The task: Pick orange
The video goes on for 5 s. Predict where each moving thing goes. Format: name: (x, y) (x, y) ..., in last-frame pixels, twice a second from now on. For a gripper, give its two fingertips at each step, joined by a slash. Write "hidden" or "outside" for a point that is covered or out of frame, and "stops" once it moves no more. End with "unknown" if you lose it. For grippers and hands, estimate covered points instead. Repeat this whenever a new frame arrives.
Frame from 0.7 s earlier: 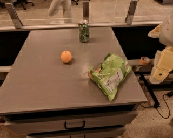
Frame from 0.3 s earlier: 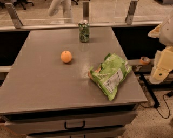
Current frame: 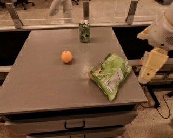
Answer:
orange: (66, 57) (66, 57) (66, 57) (66, 57) (66, 57) (66, 57) (66, 57) (66, 57) (66, 57) (66, 56) (64, 52)
robot gripper: (142, 82)/(138, 37) (112, 82)/(111, 42) (98, 80)/(99, 44) (92, 77)/(95, 43) (86, 75)/(91, 43) (78, 71)/(84, 42) (70, 70)/(76, 43) (65, 69)/(70, 46) (63, 67)/(66, 49) (62, 65)/(64, 52) (61, 61)/(62, 48)

